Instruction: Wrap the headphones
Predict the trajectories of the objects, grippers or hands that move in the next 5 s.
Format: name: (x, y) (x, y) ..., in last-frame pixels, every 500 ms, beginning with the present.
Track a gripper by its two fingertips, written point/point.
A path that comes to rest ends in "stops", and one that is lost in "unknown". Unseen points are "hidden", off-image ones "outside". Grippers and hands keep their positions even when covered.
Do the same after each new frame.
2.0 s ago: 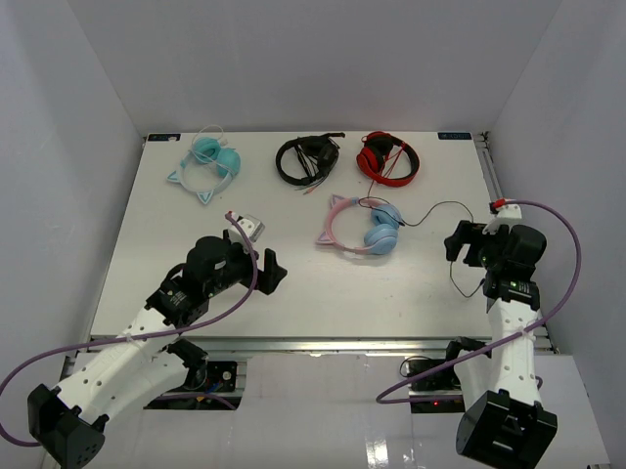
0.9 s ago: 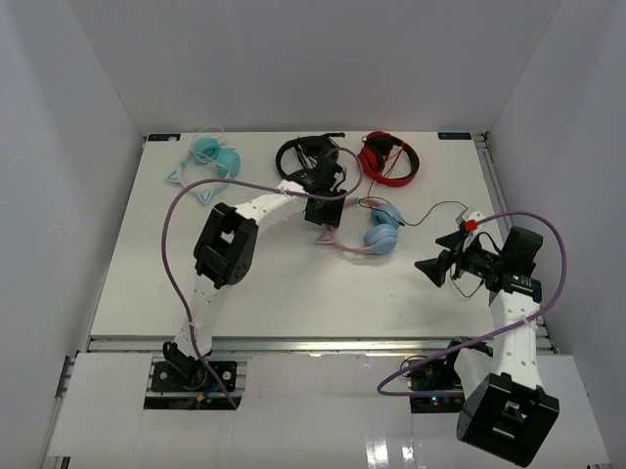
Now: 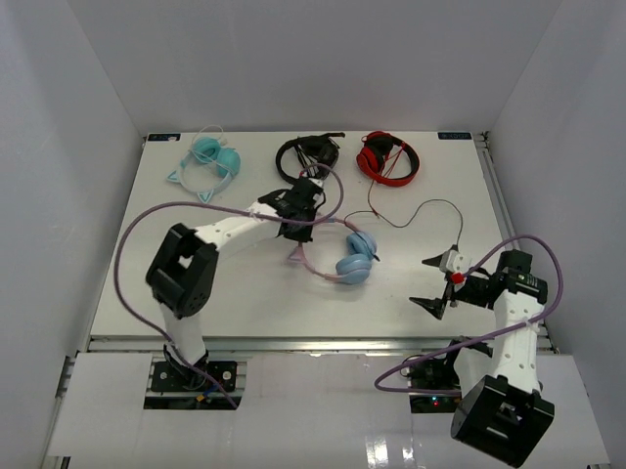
pink and blue cat-ear headphones: (335, 250) (315, 245) (330, 212) (332, 195) (330, 156) (336, 175) (343, 247) (346, 256) (358, 218) (358, 202) (352, 199)
robot's left gripper: (302, 238)/(304, 239) (279, 236)/(281, 236) (292, 204)/(294, 204) (291, 192)/(293, 192) (278, 167)/(280, 166) (295, 184)/(297, 183) (310, 242)/(313, 242) (316, 244)/(318, 245) (326, 204)/(329, 204) (320, 189)/(322, 190) (313, 189)/(316, 190)
robot's right gripper: (409, 295)/(422, 261) (386, 273)/(391, 238) (358, 245)/(364, 216) (355, 244)/(358, 221) (345, 251)/(345, 251) (371, 207)/(371, 206) (388, 212)/(393, 203) (373, 225)/(377, 217) (356, 249)/(359, 236) (366, 250)/(366, 231) (365, 234)/(381, 211)

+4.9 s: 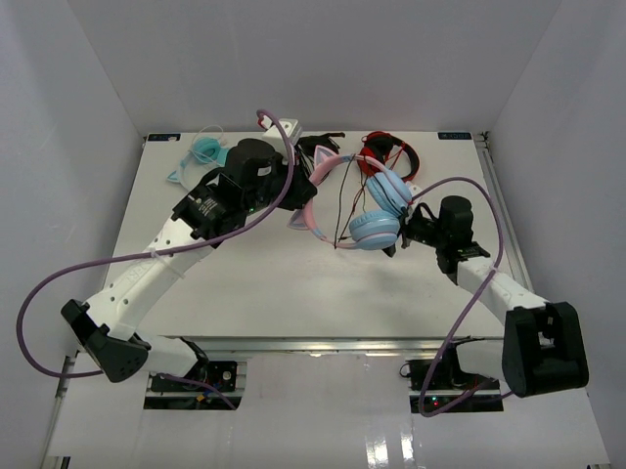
pink and blue cat-ear headphones: (352, 199) (353, 199) (352, 195) (350, 165) (357, 206) (372, 255) (368, 269) (366, 272) (352, 261) (343, 256) (338, 254)
robot's left gripper: (314, 189)/(316, 190) (315, 190)/(318, 191) (312, 188)/(315, 188) (307, 178)/(309, 177) (315, 208)/(317, 207) (345, 241)/(347, 242) (343, 252)/(345, 253) (341, 257)/(343, 257) (326, 245)/(328, 245) (314, 245)/(316, 245) (308, 243)/(310, 244)
robot's right gripper: (368, 236)/(384, 212) (355, 217)/(370, 203) (359, 202)/(360, 201) (372, 249)/(372, 248) (391, 241)/(392, 240) (386, 240)/(386, 240) (367, 255)/(367, 254) (360, 253)/(360, 252) (374, 255)/(377, 248) (370, 242)/(385, 215) (375, 242)/(391, 218)

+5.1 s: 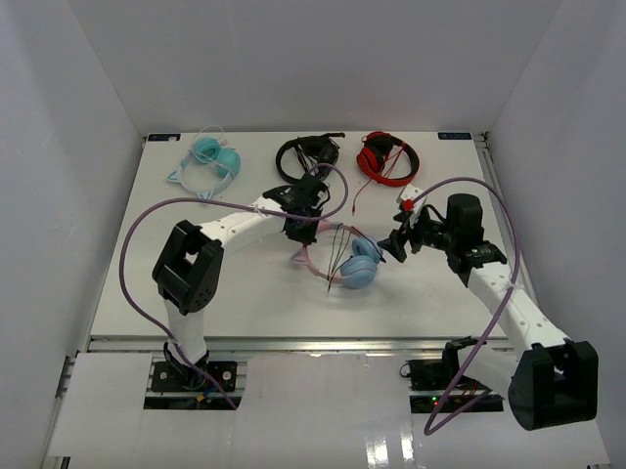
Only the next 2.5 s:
robot's left gripper: (306, 242)/(309, 243) (300, 247)/(302, 248) (302, 248)/(304, 249) (296, 259)/(311, 263) (279, 239)/(307, 250) (266, 251)/(291, 267)
robot's right gripper: (377, 242)/(393, 218) (381, 263)/(389, 237) (374, 295)/(368, 262) (376, 271)/(381, 237) (401, 245)/(426, 229) (416, 229)/(446, 223)

